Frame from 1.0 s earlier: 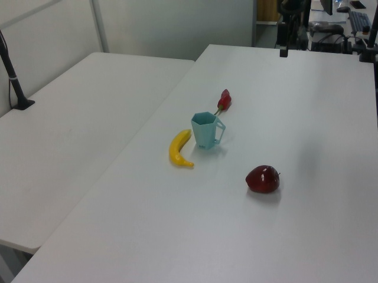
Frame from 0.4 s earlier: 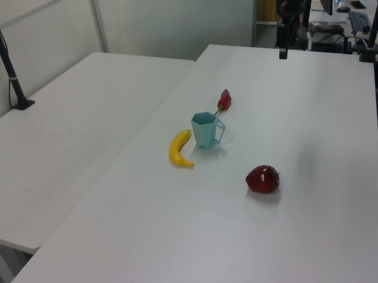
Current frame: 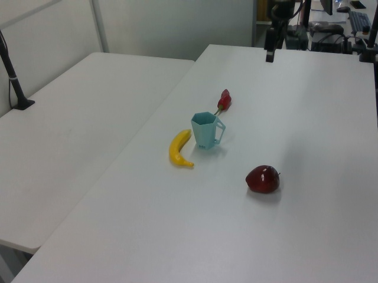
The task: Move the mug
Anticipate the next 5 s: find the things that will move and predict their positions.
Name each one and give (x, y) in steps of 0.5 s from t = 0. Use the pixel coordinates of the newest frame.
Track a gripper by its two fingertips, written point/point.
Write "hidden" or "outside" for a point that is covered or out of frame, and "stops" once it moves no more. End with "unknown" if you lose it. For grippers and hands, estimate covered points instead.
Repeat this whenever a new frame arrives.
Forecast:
light blue hexagonal mug: (207, 130) (207, 130) (207, 130) (207, 130) (207, 130) (206, 129) (208, 114) (232, 91) (268, 99) (280, 109) (279, 112)
gripper: (278, 49)/(270, 61) (247, 78)/(241, 92) (236, 108)/(230, 122) (231, 116)/(225, 130) (227, 127)/(221, 138) (223, 132)/(221, 136) (225, 118)/(222, 122) (248, 94)/(246, 98) (285, 101)/(283, 105) (298, 110)/(297, 114) (297, 112)/(295, 117)

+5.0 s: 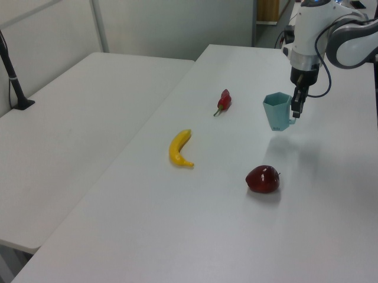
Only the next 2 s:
light blue hexagonal mug: (279, 111) (276, 121) (277, 125) stops
gripper: (298, 112)/(296, 116) (294, 122)/(292, 126) (294, 124)/(292, 130) (297, 123)/(293, 133) (302, 109)/(296, 125)

